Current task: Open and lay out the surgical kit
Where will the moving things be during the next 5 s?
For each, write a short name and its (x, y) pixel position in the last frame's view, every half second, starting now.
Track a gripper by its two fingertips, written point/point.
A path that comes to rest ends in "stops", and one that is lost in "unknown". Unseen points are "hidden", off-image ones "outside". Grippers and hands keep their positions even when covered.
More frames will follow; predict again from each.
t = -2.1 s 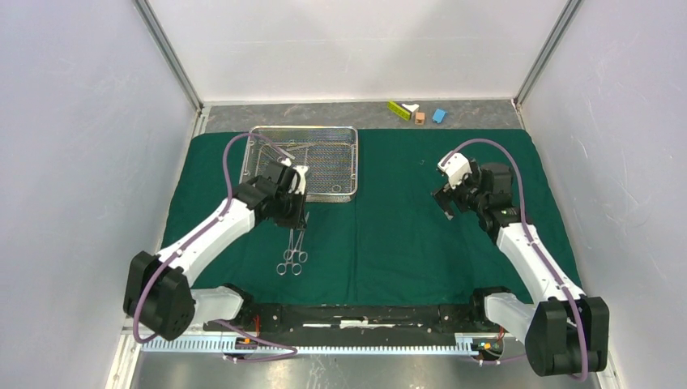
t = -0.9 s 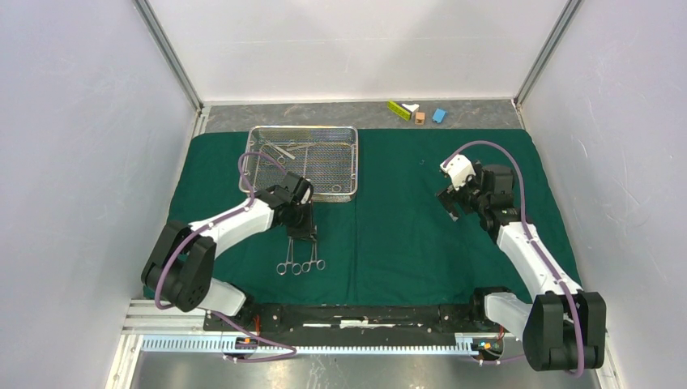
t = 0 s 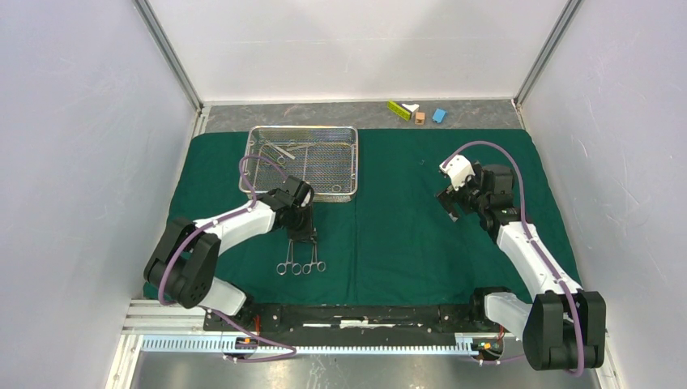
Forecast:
robot's left gripper: (315, 240)/(315, 240) (315, 240)/(315, 240) (315, 240)/(315, 240) (315, 240)/(316, 240) (312, 239)/(319, 238) (301, 199)/(327, 198) (279, 145)/(305, 145) (269, 159)/(287, 154) stops

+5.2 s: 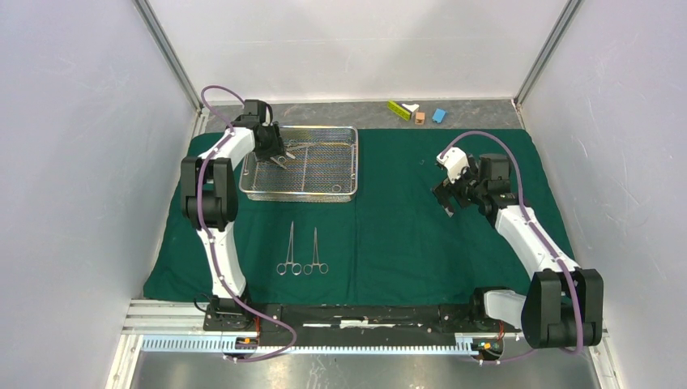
robot's left gripper: (271, 159)/(284, 155) (270, 167)/(283, 163) (272, 162)/(280, 160) (279, 164)/(279, 164) (280, 173)/(281, 172) (270, 158)/(282, 156) (273, 163)/(279, 162) (283, 167)/(283, 167) (276, 161)/(284, 159) (274, 163)/(284, 161) (276, 163)/(278, 162)

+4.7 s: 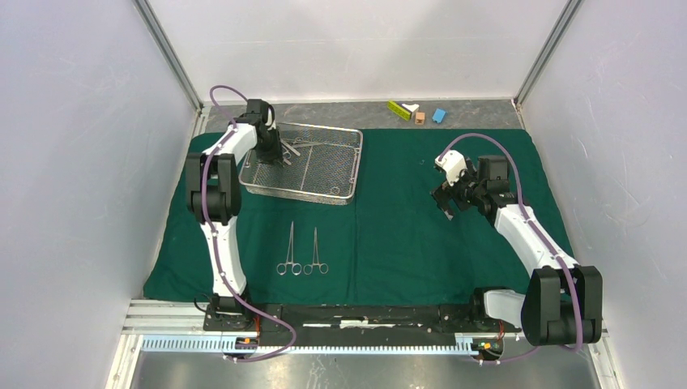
short steel tweezers: (279, 156) (281, 156) (279, 150) (291, 161) (334, 199) (380, 237) (396, 241) (388, 239) (389, 243) (391, 247) (393, 250)
robot's left gripper: (274, 163)/(283, 161) (277, 163)/(277, 163) (281, 160)/(281, 160) (287, 170)/(287, 170) (347, 215)/(347, 215) (377, 243)/(377, 243) (395, 248)/(395, 248) (387, 245)/(387, 245) (387, 251)/(387, 251) (390, 255)/(390, 255) (392, 257)/(393, 257)
robot's right gripper: (438, 204)/(457, 184) (438, 204)/(457, 184) (437, 205)/(457, 184) (437, 204)/(457, 184) (445, 201)/(467, 182) (465, 210)/(492, 194) (472, 210)/(500, 197) (469, 211)/(497, 197) stops

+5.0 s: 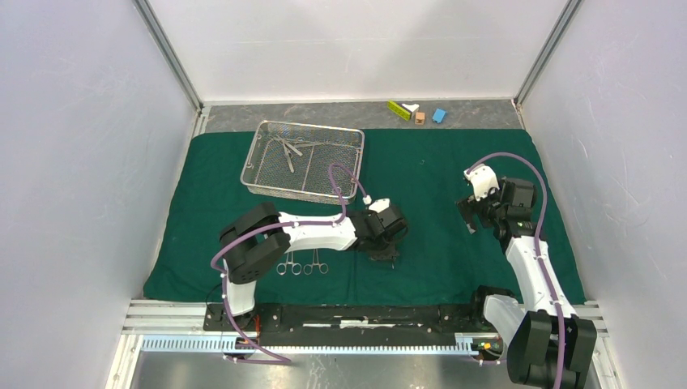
long steel tweezers: (288, 157) (288, 157) (288, 157) (288, 157) (288, 157) (288, 157) (287, 157) (286, 152) (298, 140) (336, 155) (343, 159)
robot's left gripper: (392, 257)/(393, 257) (392, 257)/(394, 257) (385, 242)/(400, 243) (354, 179)/(383, 184) (289, 151)/(315, 149) (278, 145)/(292, 142) (287, 148)/(290, 147) (286, 141)/(286, 141) (302, 120)/(302, 120) (342, 135)/(343, 135) (348, 138)/(349, 137)
robot's right gripper: (467, 215)/(493, 200) (465, 216)/(492, 201) (463, 208)/(489, 192) (441, 189)/(464, 170) (418, 190)/(436, 167) (412, 191)/(429, 168) (413, 193)/(429, 169) (412, 195)/(428, 172) (383, 172)/(399, 147) (350, 169)/(365, 149) (340, 171)/(350, 156)

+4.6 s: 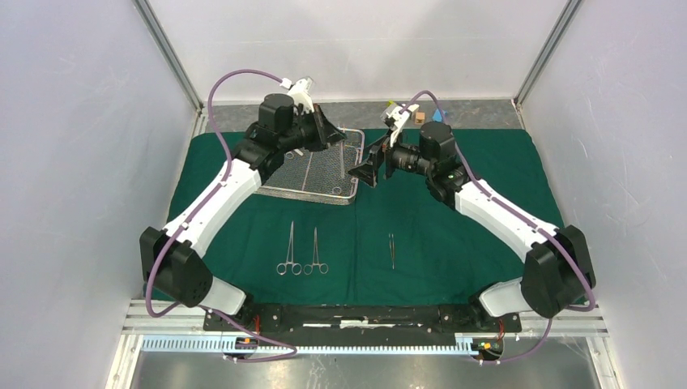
long steel tweezers: (341, 157) (343, 159) (345, 162) (349, 164) (360, 165) (383, 193) (412, 235) (414, 240) (416, 245) stops
robot's left gripper: (345, 136)/(345, 136) (348, 138)/(349, 138) (348, 144)/(348, 144) (348, 144)/(348, 144) (340, 143)/(354, 142) (318, 121)/(341, 124) (306, 120)/(330, 123) (301, 125)/(327, 127) (297, 127)/(323, 129) stops
robot's right gripper: (348, 171)/(363, 151) (340, 170)/(349, 157) (340, 162)/(345, 154) (340, 162)/(344, 158) (349, 160)/(349, 159) (377, 178)/(377, 178) (410, 243)/(410, 243) (411, 242)/(411, 242) (413, 250)/(414, 250) stops

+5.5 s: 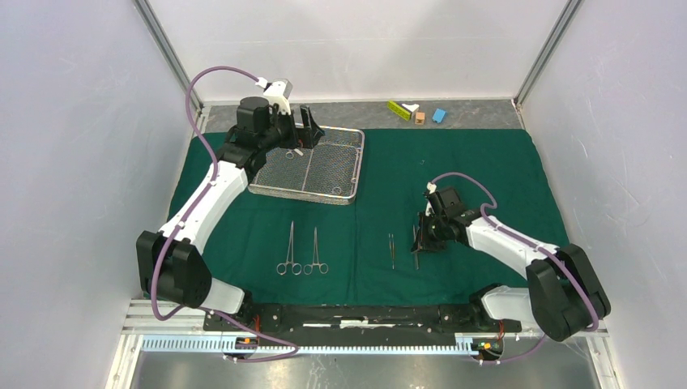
robot's left gripper: (297, 130)/(323, 132) (297, 130)/(323, 132) (296, 130)/(322, 132) (296, 128)/(322, 131) (295, 131)/(321, 133) (279, 128)/(307, 128) (277, 141)/(304, 144) (284, 148)/(306, 144) (280, 147)/(297, 140) (282, 149)/(291, 144) (286, 145)/(287, 144)
robot's right gripper: (412, 250)/(412, 250) (412, 251)/(413, 251) (410, 251)/(413, 251) (409, 250)/(414, 251) (409, 249)/(417, 250) (406, 202)/(433, 201) (418, 174)/(446, 161) (411, 188)/(433, 168) stops

